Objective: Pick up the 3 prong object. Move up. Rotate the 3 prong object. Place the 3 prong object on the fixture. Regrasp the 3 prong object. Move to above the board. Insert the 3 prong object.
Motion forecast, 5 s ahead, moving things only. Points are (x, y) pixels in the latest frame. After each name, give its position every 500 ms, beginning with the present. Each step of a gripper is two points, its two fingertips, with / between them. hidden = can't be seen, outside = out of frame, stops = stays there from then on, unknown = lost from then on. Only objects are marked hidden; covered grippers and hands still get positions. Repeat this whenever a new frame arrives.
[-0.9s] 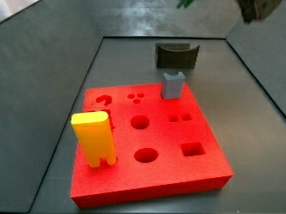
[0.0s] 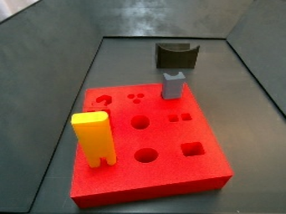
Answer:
green three-prong peg: hidden (146, 0) (139, 6) (141, 7) (148, 9) (153, 13) (151, 19) (156, 30) (153, 41) (141, 49) (130, 58)
gripper: outside outside outside outside outside outside outside (168, 19)/(153, 13) (169, 30)/(155, 24) (153, 56)/(141, 48) (135, 57)/(124, 48)

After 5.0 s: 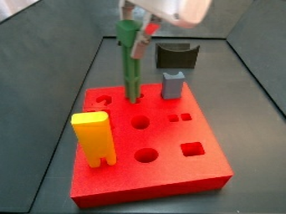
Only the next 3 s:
green three-prong peg: (130, 58) (131, 56) (138, 57) (135, 57) (134, 65) (134, 73) (135, 80)
gripper: (135, 57)/(124, 48) (139, 54)/(129, 46) (146, 55)/(134, 47) (142, 56)/(131, 47) (142, 56)/(131, 47) (141, 80)/(130, 71) (142, 82)/(132, 74)

